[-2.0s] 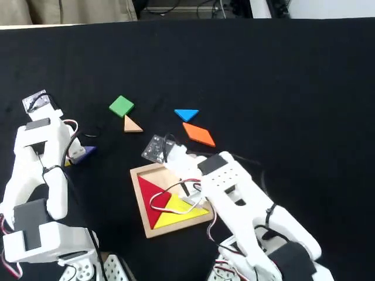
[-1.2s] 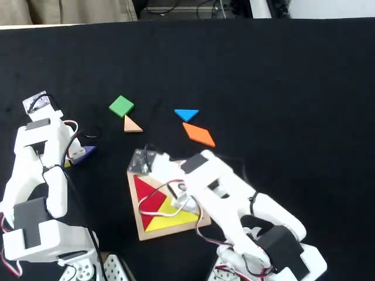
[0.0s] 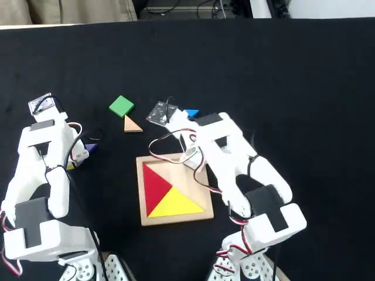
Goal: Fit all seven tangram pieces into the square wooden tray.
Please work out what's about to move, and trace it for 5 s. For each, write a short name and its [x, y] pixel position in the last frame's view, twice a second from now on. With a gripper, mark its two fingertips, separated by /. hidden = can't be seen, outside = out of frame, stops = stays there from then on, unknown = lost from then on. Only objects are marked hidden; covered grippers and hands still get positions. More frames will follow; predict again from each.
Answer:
green square: [121, 106] [121, 106] [121, 106] [121, 108] [113, 128] [106, 142] stops
left gripper: [71, 168]/[63, 160] [83, 146]/[76, 143] [128, 94]/[110, 95] [134, 95]/[112, 95] [125, 121]/[105, 111] [114, 130]/[95, 121] [92, 141]/[76, 140] [77, 162]/[66, 163] [80, 166]/[71, 168] [83, 170]/[75, 172] [83, 170]/[76, 173]
right gripper: [196, 166]/[201, 159] [197, 156]/[203, 150] [220, 149]/[230, 145] [219, 147]/[229, 143] [219, 147]/[229, 143] [218, 147]/[229, 141] [209, 148]/[221, 139] [196, 150]/[207, 137] [195, 148]/[205, 134] [194, 146]/[204, 132] [197, 142]/[207, 129]

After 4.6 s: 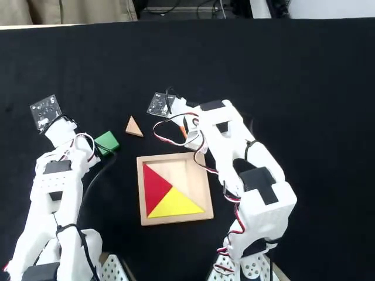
orange parallelogram: [195, 136] [200, 133] [210, 135] [227, 145] [226, 145] [224, 144] [227, 144] stops
right gripper: [194, 145]/[203, 131] [198, 141]/[207, 128] [206, 140]/[217, 130] [221, 145]/[236, 141] [219, 146]/[234, 140] [217, 147]/[231, 140] [220, 146]/[234, 140] stops

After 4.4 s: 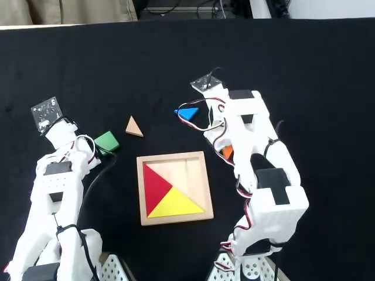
orange parallelogram: [227, 144] [229, 144] [230, 144] [232, 145] [221, 154] [190, 173] [182, 177] [181, 177] [186, 180] [186, 177] [187, 177]
right gripper: [220, 147]/[234, 139] [221, 147]/[235, 139] [223, 147]/[237, 139] [225, 148]/[239, 140] [215, 158]/[228, 149] [186, 180]/[198, 170] [178, 184]/[190, 174] [178, 184]/[190, 174] [179, 187]/[193, 176] [179, 186]/[194, 174] [180, 184]/[196, 172]

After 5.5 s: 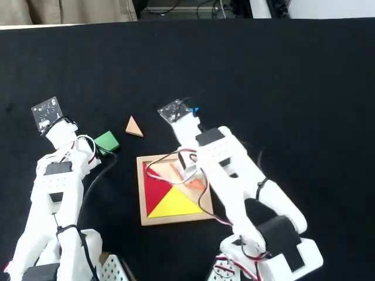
orange parallelogram: [187, 176] [185, 181] [184, 185] [190, 191] [193, 194] [193, 194] [193, 194] [195, 194] stops
left gripper: [83, 172]/[76, 174] [84, 172]/[77, 174] [85, 172]/[78, 174] [85, 172]/[78, 174] [85, 172]/[78, 174] [85, 172]/[78, 174] [85, 172]/[78, 174] [85, 172]/[78, 174] [88, 170]/[80, 173] [97, 165]/[85, 170] [119, 150]/[97, 158]
right gripper: [188, 179]/[201, 169] [186, 183]/[198, 173] [186, 188]/[196, 178] [193, 194]/[201, 186] [197, 193]/[204, 186] [193, 189]/[201, 182] [188, 191]/[195, 185] [191, 192]/[198, 185] [201, 191]/[208, 185] [218, 186]/[226, 182] [234, 180]/[243, 179]

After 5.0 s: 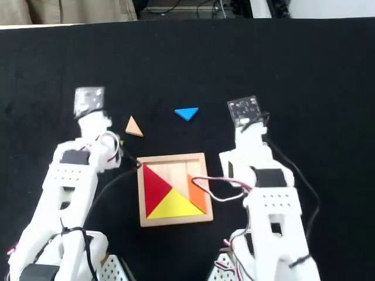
purple triangle: hidden [77, 152] [77, 152] [77, 152] [77, 151] [84, 156] [84, 156] [83, 155] hidden hidden hidden
left gripper: [119, 150]/[97, 158] [95, 145]/[73, 143] [66, 161]/[48, 149] [71, 160]/[56, 146] [59, 160]/[52, 148] [75, 193]/[55, 174] [67, 168]/[56, 155] [65, 160]/[58, 150] [71, 169]/[64, 158] [81, 181]/[73, 168] [101, 169]/[77, 163]
right gripper: [234, 180]/[243, 179] [230, 170]/[238, 168] stops

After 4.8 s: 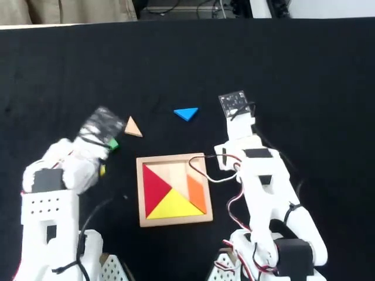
purple triangle: hidden [83, 166] [84, 166] [84, 167] [85, 170] [86, 176] [87, 178] [87, 178] [87, 178] hidden hidden
left gripper: [101, 174]/[76, 165] [103, 162]/[79, 161] [105, 160]/[81, 161] [106, 160]/[83, 161] [106, 161]/[83, 163] [100, 157]/[80, 159] [85, 156]/[68, 154] [79, 184]/[59, 172] [93, 223]/[70, 200] [106, 235]/[90, 207] [94, 213]/[74, 193]

